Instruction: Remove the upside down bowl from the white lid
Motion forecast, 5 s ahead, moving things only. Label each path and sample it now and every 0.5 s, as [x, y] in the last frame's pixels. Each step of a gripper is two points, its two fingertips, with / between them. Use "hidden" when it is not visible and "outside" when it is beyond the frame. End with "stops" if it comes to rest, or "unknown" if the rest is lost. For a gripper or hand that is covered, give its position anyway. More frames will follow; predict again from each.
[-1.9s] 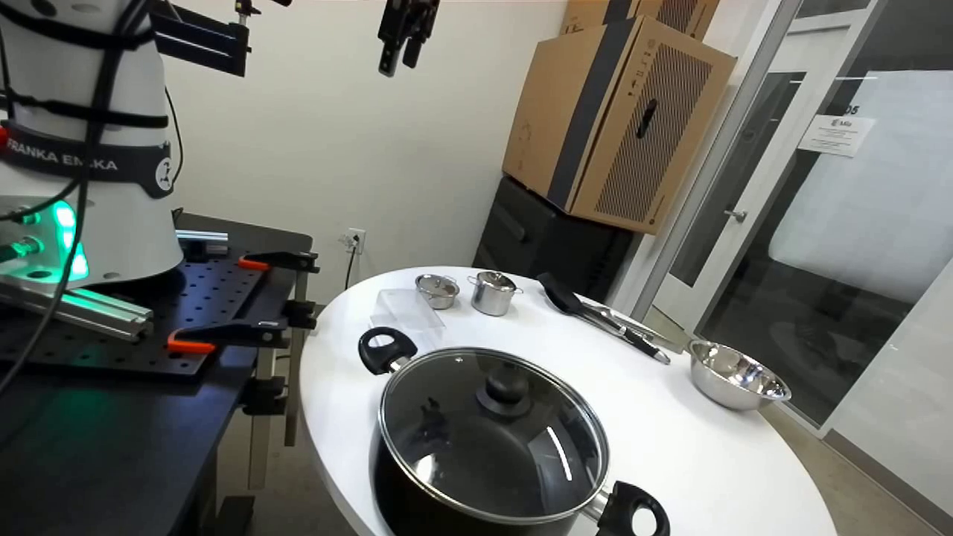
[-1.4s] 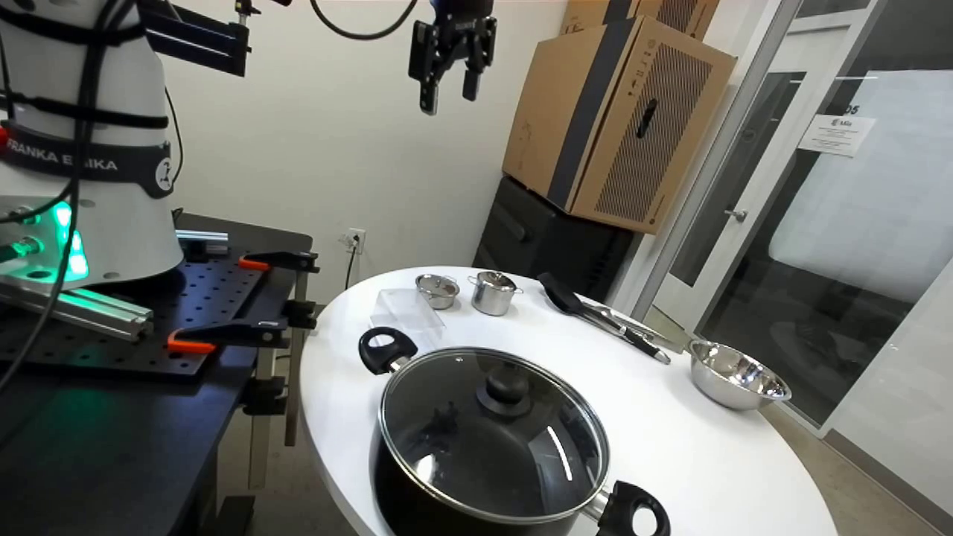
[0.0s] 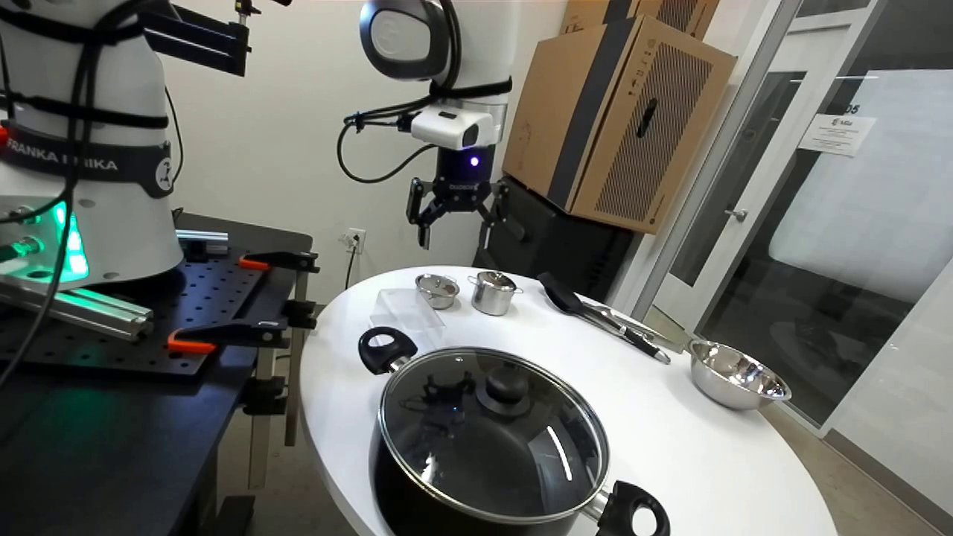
gripper: [428, 249]/[481, 247] [408, 263]/[459, 263] [383, 280]/[433, 283] [383, 294]/[431, 295] [397, 309]/[443, 308] [401, 316]/[445, 314] [400, 316]/[444, 314] [400, 315]/[444, 314] [401, 312]/[445, 312] [394, 308]/[439, 308] [391, 307]/[436, 308]

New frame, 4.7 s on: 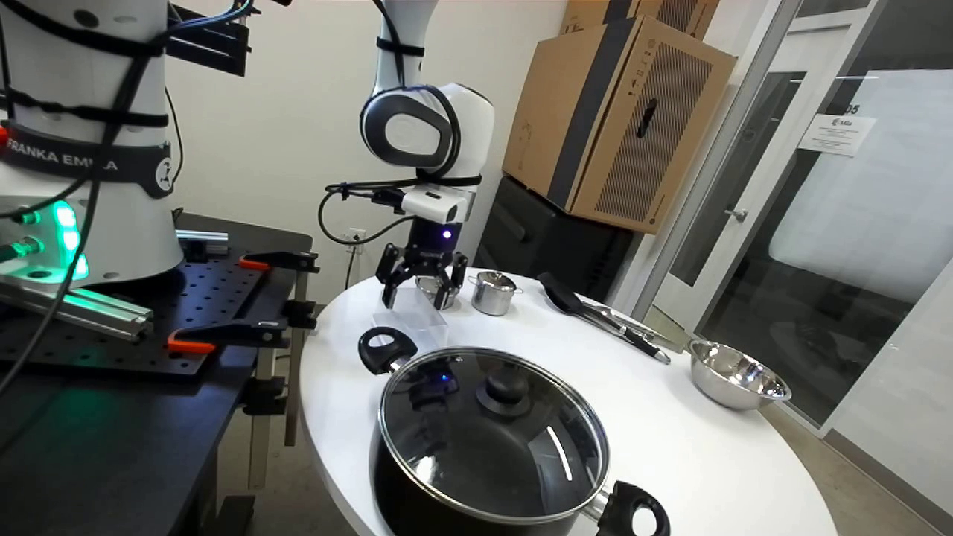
clear plastic bowl: [408, 317] [408, 317] [408, 317] [407, 317] [406, 317] [409, 315] [415, 310] [421, 302] [430, 296] [466, 294] [508, 307]
gripper: [392, 307]/[437, 308] [391, 307]/[436, 308] [391, 308]/[436, 308] [390, 311]/[435, 311] [389, 316]/[434, 315] [390, 321]/[432, 320] [397, 306]/[440, 306] [389, 293]/[436, 295] [404, 290]/[451, 291] [443, 288]/[489, 287] [484, 302]/[527, 298]

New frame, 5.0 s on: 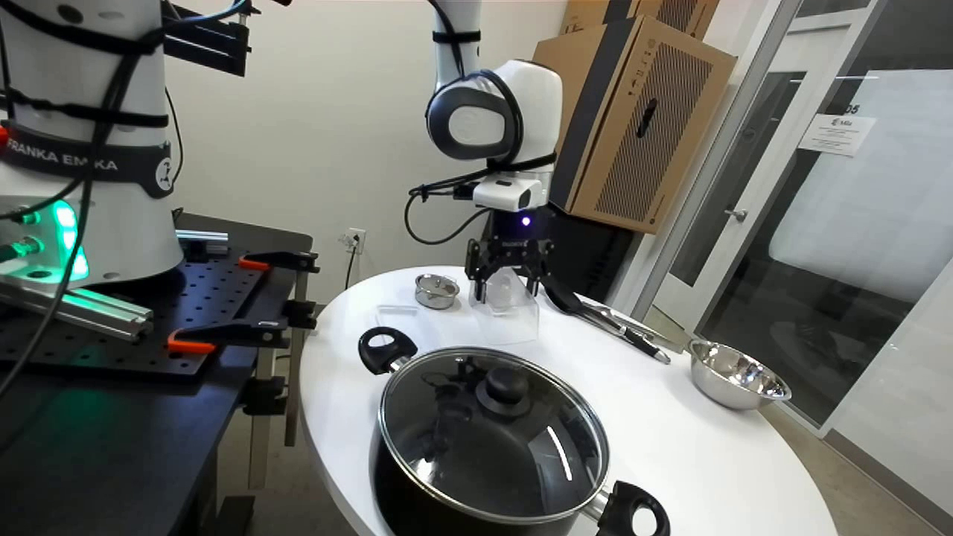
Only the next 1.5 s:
clear plastic bowl: [508, 307] [504, 326] [497, 333] [494, 333]
gripper: [484, 302]/[527, 298] [481, 327]/[522, 329] [474, 333]/[516, 337] [477, 323]/[520, 326]

